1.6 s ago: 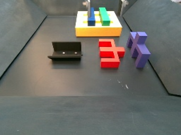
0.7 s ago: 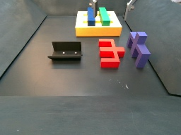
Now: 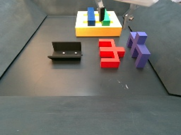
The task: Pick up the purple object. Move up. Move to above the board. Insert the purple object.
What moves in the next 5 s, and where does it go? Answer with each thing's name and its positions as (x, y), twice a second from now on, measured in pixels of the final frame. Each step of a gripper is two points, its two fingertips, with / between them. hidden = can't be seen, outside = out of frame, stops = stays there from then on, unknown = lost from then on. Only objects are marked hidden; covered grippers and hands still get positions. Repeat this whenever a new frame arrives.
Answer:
purple three-legged block: (139, 49) (139, 49) (139, 49) (139, 49) (139, 49) (139, 49) (139, 49) (139, 49) (140, 50) (139, 49) (140, 42)
gripper: (101, 20)/(123, 27) (104, 18)/(119, 27) (112, 21)/(121, 31) (126, 25)/(132, 34) (132, 31)/(137, 41) (137, 33)/(142, 43) (136, 33)/(142, 44) (138, 36)/(141, 41) (139, 36)/(142, 41) (139, 35)/(142, 40) (138, 32)/(140, 37)

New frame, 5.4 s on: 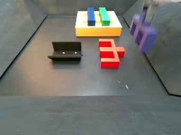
purple three-legged block: (144, 30) (159, 2) hidden hidden hidden hidden hidden hidden (96, 1) (97, 3) (98, 5)
gripper: (143, 19)/(146, 23) outside outside outside outside outside outside outside outside outside outside

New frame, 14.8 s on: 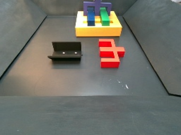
purple three-legged block: (98, 8) (97, 7) (97, 7) (97, 6) (97, 5) (97, 5) (97, 4) (97, 4) (97, 4) (97, 3) (97, 1)
gripper: outside outside/(100, 0) outside outside outside outside outside outside outside outside outside

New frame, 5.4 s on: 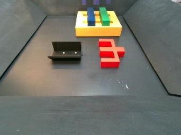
purple three-legged block: (96, 1) (97, 1) (97, 2) (98, 3) (98, 3) (98, 3) (97, 3) (97, 5) (97, 6) stops

